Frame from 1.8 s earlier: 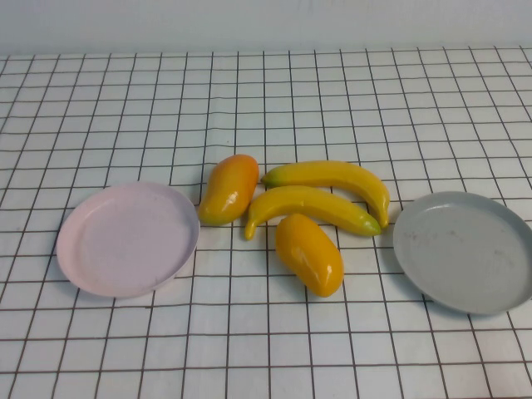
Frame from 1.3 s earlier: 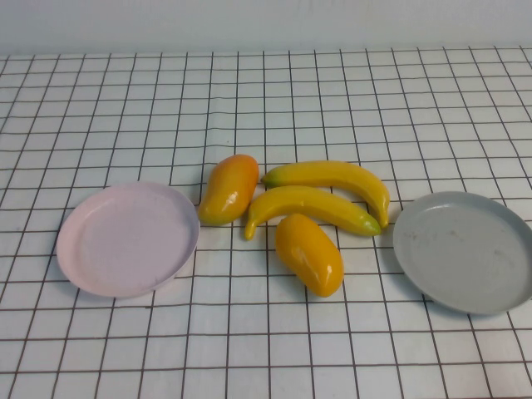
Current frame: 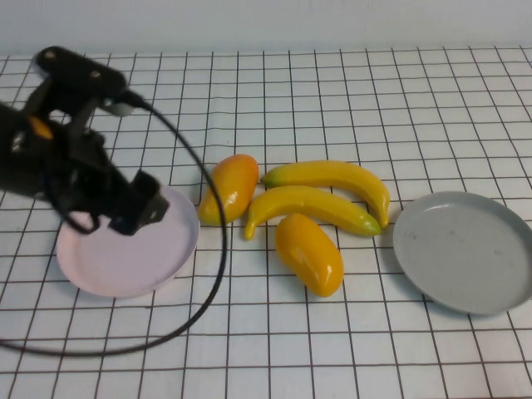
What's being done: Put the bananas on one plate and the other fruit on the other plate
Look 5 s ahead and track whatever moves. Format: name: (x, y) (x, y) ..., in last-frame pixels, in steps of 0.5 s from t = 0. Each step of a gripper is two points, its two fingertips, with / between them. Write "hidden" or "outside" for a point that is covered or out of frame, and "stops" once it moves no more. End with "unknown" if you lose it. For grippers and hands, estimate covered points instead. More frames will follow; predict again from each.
orange mango with red blush: (229, 190) (229, 190) (228, 171) (190, 162) (123, 201) (95, 231) (95, 233) stops
robot's left gripper: (106, 184)/(155, 210) (194, 161)/(235, 182) (208, 176)/(247, 193) (172, 127)/(206, 146) (85, 235)/(124, 247) (73, 232)/(115, 244) (71, 229)/(123, 242) (188, 179)/(216, 223) (291, 233)/(272, 287) (321, 217)/(307, 270) (322, 236)/(308, 287)

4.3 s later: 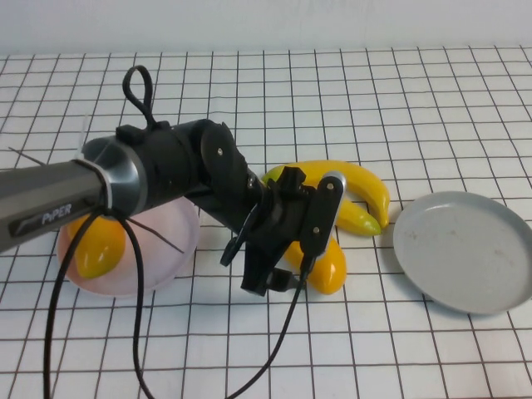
yellow-orange papaya: (312, 254) (311, 258) (316, 249) (309, 246) (305, 228) (246, 227) (173, 231) (161, 233) stops
robot's left gripper: (314, 231)/(297, 284) (321, 236)/(307, 287) (321, 232)/(320, 276) (310, 233)/(308, 272) (304, 224)/(307, 262) (226, 182)/(253, 212) (123, 204)/(175, 211) (146, 180)/(180, 187) (125, 199)/(126, 199) (56, 252)/(56, 252) outside

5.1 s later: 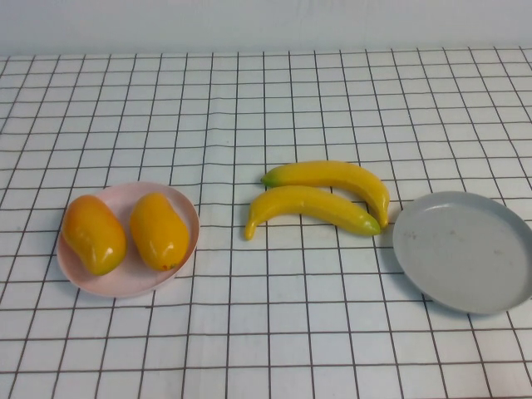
robot's right gripper: outside outside outside outside outside outside outside (475, 177)/(479, 173) (372, 209)/(382, 172) (337, 212)/(349, 183) (335, 219)/(344, 202)

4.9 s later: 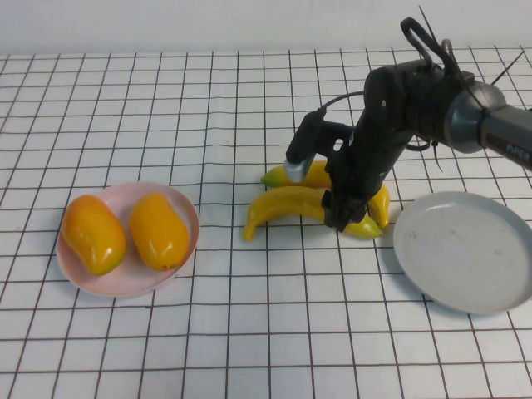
yellow banana: (309, 209) (322, 165) (490, 204) (489, 211) (488, 217) stops
yellow banana: (334, 182) (334, 182) (334, 182) (334, 182) (334, 182) (334, 182) (329, 131) (410, 189) (460, 232) (460, 246) (457, 250)
robot's right gripper: (335, 221)/(344, 200) (347, 181)/(364, 167) (509, 228)/outside (492, 235)/(528, 230) (394, 162)/(418, 144) (359, 197)/(376, 178) (352, 149)/(370, 138) (444, 232)/(469, 221) (485, 257)/(514, 247) (498, 184)/(501, 183) outside

